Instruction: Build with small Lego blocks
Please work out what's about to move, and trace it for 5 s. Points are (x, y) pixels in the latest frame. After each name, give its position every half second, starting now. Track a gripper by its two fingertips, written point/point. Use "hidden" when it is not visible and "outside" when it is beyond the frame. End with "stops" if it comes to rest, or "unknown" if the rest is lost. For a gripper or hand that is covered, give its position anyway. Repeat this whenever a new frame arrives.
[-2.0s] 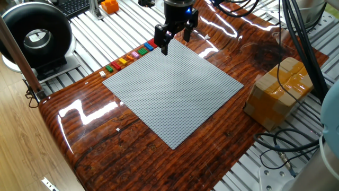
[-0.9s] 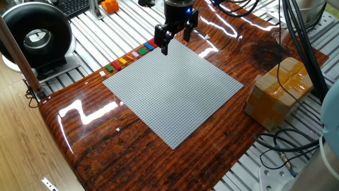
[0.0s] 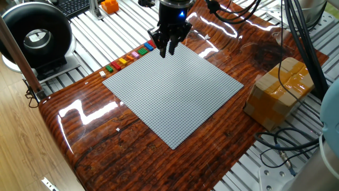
gripper: (167, 54)/(167, 54) (165, 55)/(165, 55) (163, 53)/(163, 53) (163, 54)/(163, 54) (163, 54)/(163, 54) (159, 54)/(159, 54) (157, 50)/(157, 50) (157, 50)/(157, 50) (159, 46)/(159, 46) (155, 43)/(156, 43) (154, 41)/(154, 41)

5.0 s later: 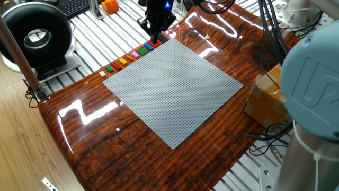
gripper: (154, 41)/(154, 41) (153, 39)/(154, 39) (154, 37)/(154, 37) (145, 37)/(145, 37) (146, 38)/(146, 38) (146, 36)/(147, 36) (148, 34)/(148, 34) (156, 23)/(156, 23) (163, 20)/(164, 20) stops

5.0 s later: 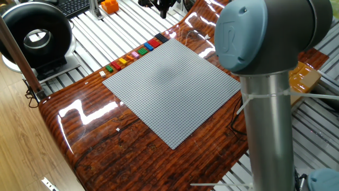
gripper: (163, 18)/(163, 18) (162, 17)/(163, 17) (162, 16)/(164, 16) (161, 17)/(162, 17) (159, 19)/(159, 19) (160, 20)/(160, 20) (161, 19)/(161, 19) (161, 19)/(161, 19) (160, 22)/(163, 21) (160, 27)/(166, 25) (160, 32)/(167, 29)

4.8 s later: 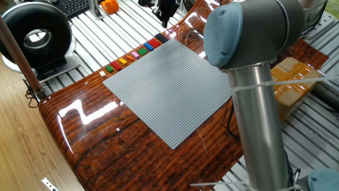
gripper: (161, 29)/(167, 27) (160, 33)/(167, 30) (159, 34)/(166, 31) (159, 36)/(166, 33) (158, 38)/(165, 34) (157, 39)/(165, 35) (158, 39)/(164, 36) (160, 38)/(163, 37) (163, 36)/(163, 36) stops

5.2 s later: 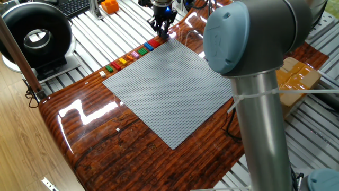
black Lego brick: (163, 34) (163, 34) (163, 34) (166, 40) (166, 40) (172, 47) (175, 50) stops
gripper: (162, 34)/(162, 34) (162, 37)/(162, 37) (165, 39)/(165, 39) (163, 39)/(164, 39) (162, 39)/(162, 39) (166, 43)/(167, 43) (171, 47)/(171, 47) (174, 50)/(174, 49) (175, 50)/(175, 50) (173, 50)/(173, 50) (172, 49)/(172, 49)

